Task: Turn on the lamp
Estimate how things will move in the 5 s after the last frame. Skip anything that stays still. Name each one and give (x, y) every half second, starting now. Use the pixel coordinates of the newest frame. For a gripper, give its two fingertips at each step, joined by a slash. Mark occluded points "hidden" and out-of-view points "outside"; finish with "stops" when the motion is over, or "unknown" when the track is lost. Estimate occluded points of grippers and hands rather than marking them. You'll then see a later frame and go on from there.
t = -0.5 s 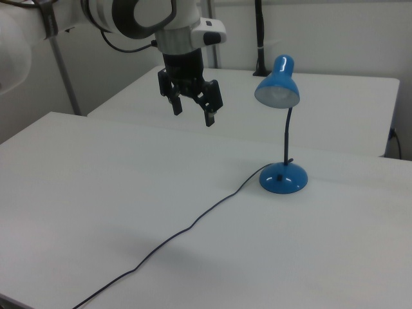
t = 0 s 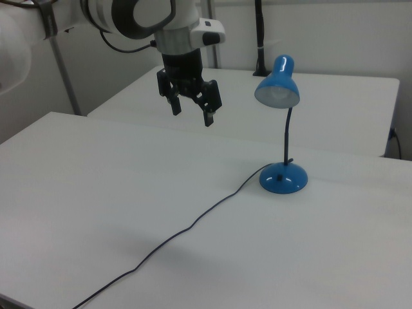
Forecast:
gripper: (209, 124)/(180, 114) (208, 124)/(179, 114) (208, 124)/(179, 114) (207, 123)/(177, 114) (205, 126)/(184, 120) (221, 137)/(221, 137) (243, 150)/(243, 150) (256, 157)/(256, 157) (268, 166)/(267, 166) (279, 168)/(279, 168) (282, 171)/(282, 171)

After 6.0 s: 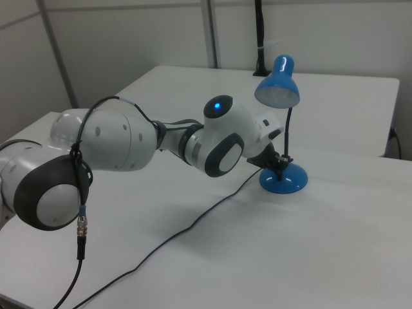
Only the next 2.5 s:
gripper: (281, 173)/(281, 173) (282, 174)/(281, 174) (282, 174)/(281, 174) (281, 174)/(280, 174) (279, 167)/(278, 167) (251, 167)/(248, 166)

